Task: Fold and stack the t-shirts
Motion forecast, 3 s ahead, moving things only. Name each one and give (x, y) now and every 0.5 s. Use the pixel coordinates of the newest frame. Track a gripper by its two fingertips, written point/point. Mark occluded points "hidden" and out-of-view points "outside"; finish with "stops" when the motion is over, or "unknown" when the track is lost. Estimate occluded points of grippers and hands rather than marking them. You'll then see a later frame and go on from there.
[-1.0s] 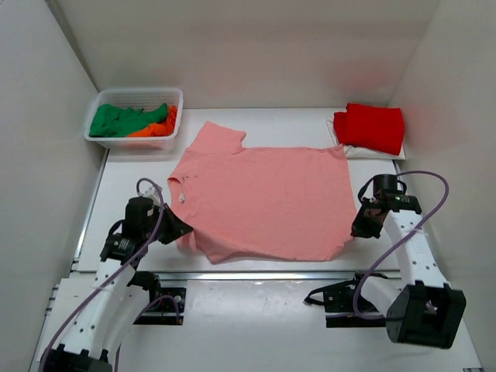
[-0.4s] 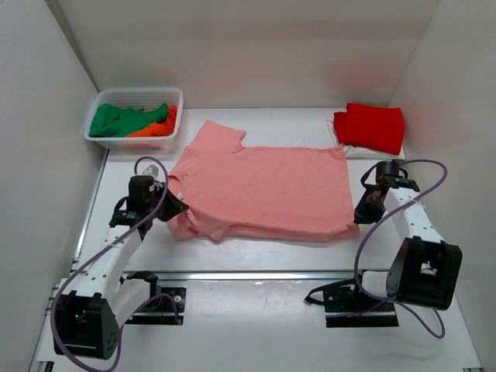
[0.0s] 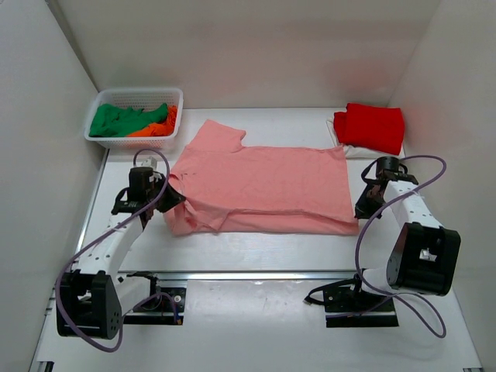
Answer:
robot's left gripper: (183, 197)/(183, 197) (184, 193)/(185, 193) (165, 177)/(179, 168) (172, 229)/(185, 221) (173, 237)/(187, 231) (175, 196)/(191, 189) (196, 179)/(209, 174)
robot's right gripper: (358, 216)/(359, 217) (355, 210)/(359, 212) (353, 192)/(368, 201) (324, 208)/(337, 214) (334, 221)/(349, 228) (340, 201)/(360, 208) (318, 180)/(337, 186)

